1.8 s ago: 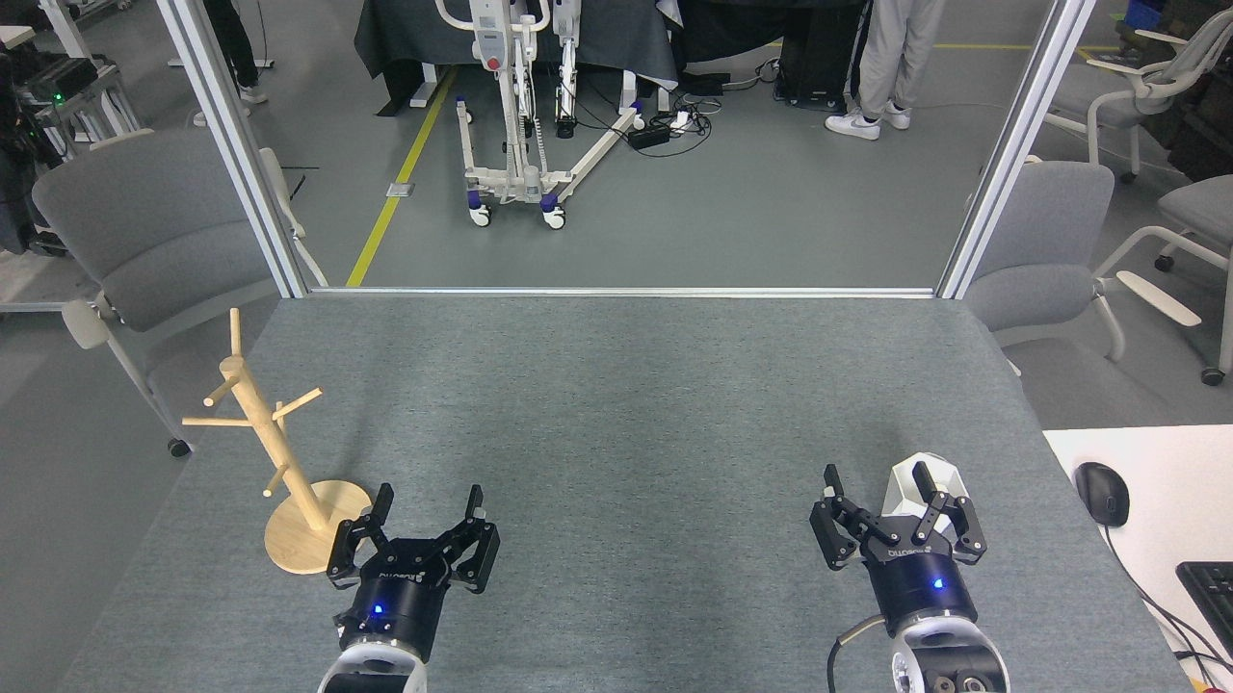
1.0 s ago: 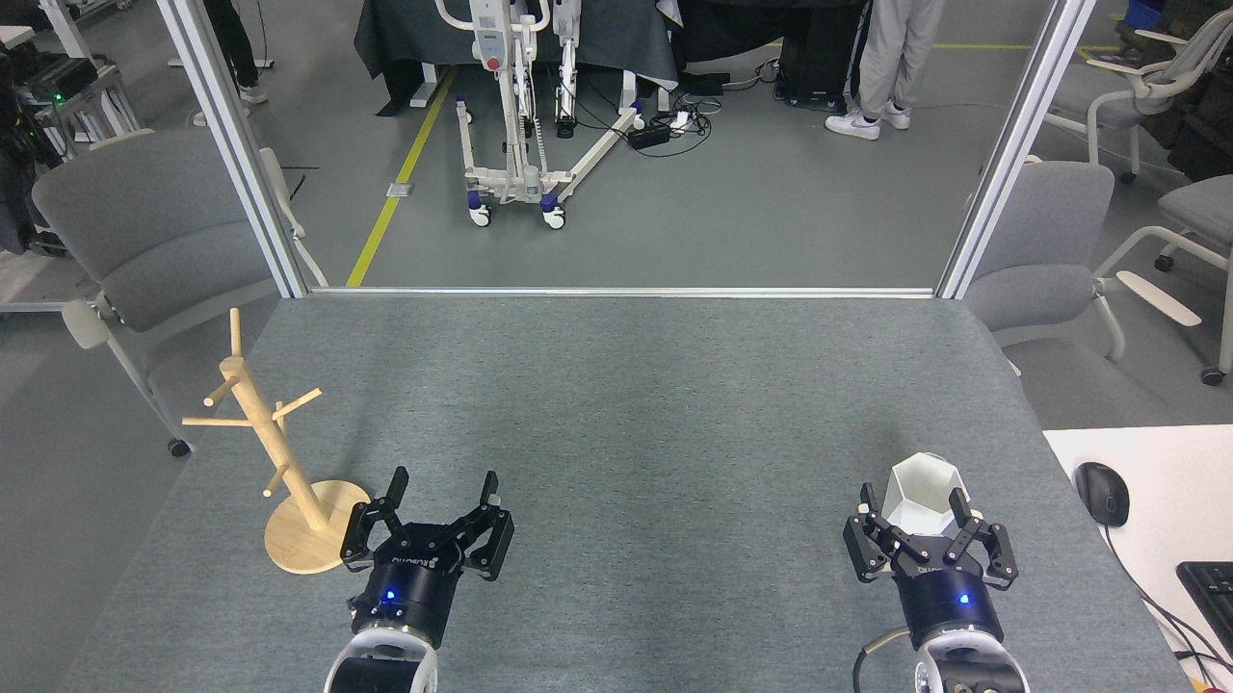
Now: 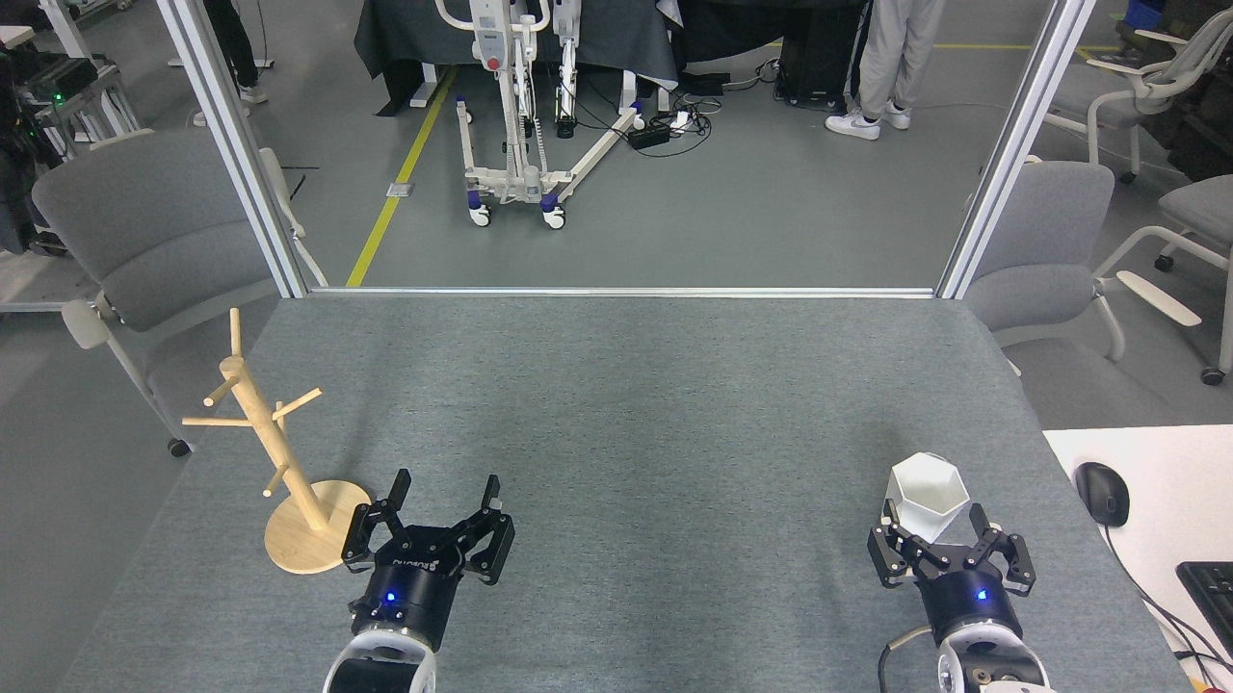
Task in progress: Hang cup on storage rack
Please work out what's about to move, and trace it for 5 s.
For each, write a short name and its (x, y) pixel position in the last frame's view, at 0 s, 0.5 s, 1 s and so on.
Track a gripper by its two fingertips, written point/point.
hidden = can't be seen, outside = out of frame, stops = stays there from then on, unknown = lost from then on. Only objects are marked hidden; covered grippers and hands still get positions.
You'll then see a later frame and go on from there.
robot's left gripper: (398, 467)/(480, 470) (400, 470)/(482, 473) (404, 478)/(484, 480) (405, 486)/(484, 489) (407, 493)/(486, 495) (407, 494)/(486, 496) stops
robot's right gripper: (969, 510)/(890, 509) (974, 509)/(896, 508) (973, 499)/(896, 498) (975, 490)/(898, 489) (963, 495)/(888, 494) (961, 501)/(886, 500) (963, 482)/(888, 481) (961, 488)/(887, 486) (959, 477)/(885, 475) (956, 475)/(883, 473) (922, 466)/(899, 466)

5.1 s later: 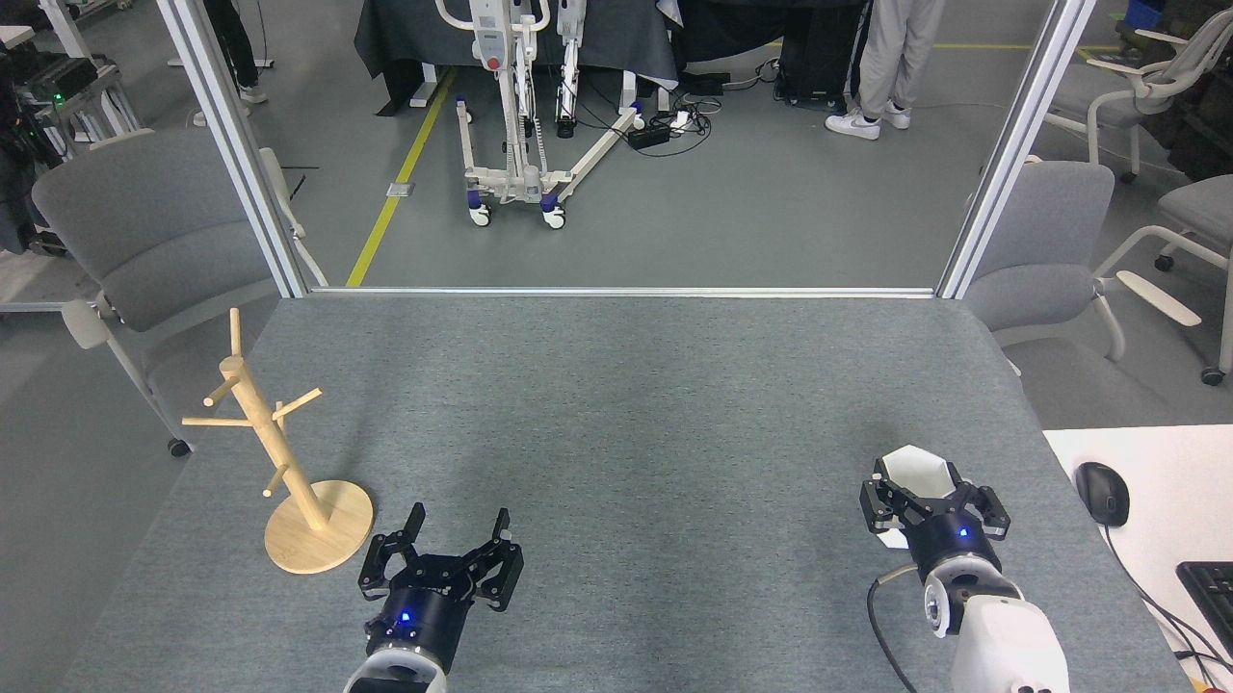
white hexagonal cup: (911, 493) (923, 432) (905, 375) (831, 352) (765, 378) (736, 400) (716, 410) (710, 422) (709, 427) (708, 429) (705, 453)
robot's left gripper: (413, 501)/(491, 503) (429, 496)/(507, 502) (488, 478)/(565, 501) (671, 468)/(739, 532) (695, 400)/(759, 463) (694, 400)/(754, 460) (686, 400)/(746, 454) (724, 420)/(724, 420) (721, 429)/(721, 429) (718, 432)/(718, 432) (717, 461)/(717, 461)
robot's right gripper: (918, 466)/(900, 465) (907, 439)/(898, 439) (918, 335)/(916, 335) (832, 303)/(831, 302) (769, 344)/(768, 344) (741, 364)/(739, 364) (721, 376)/(719, 376) (710, 394)/(708, 393) (711, 399)/(706, 398) (745, 406)/(662, 401) (739, 371)/(655, 364)

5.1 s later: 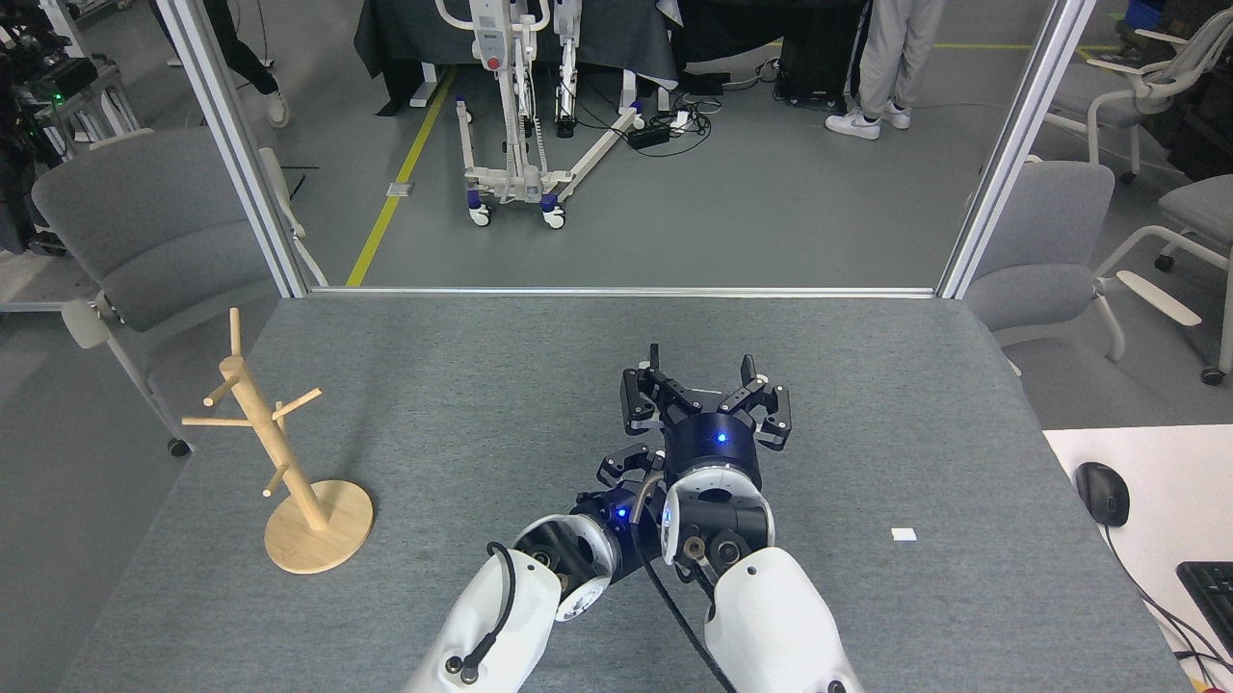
white hexagonal cup: (705, 458) (590, 482) (453, 492) (269, 514) (156, 513) (129, 486) (132, 463) (168, 460) (189, 466) (203, 472) (223, 474)
robot's left gripper: (715, 468)/(715, 468) (588, 484)/(588, 484) (470, 483)/(470, 483) (262, 495)/(262, 495) (175, 506)/(175, 506) (141, 479)/(141, 479) (139, 456)/(139, 456) (167, 458)/(167, 458) (169, 462)/(215, 469) (145, 472)/(237, 485) (180, 495)/(268, 505)
robot's right gripper: (741, 364)/(656, 357) (913, 300)/(834, 285) (1018, 428)/(937, 425) (975, 436)/(896, 437) (992, 450)/(915, 445) (993, 463)/(916, 457) (976, 479)/(900, 475) (969, 465)/(892, 462) (966, 457)/(890, 453) (940, 436)/(862, 440) (918, 424)/(838, 434)

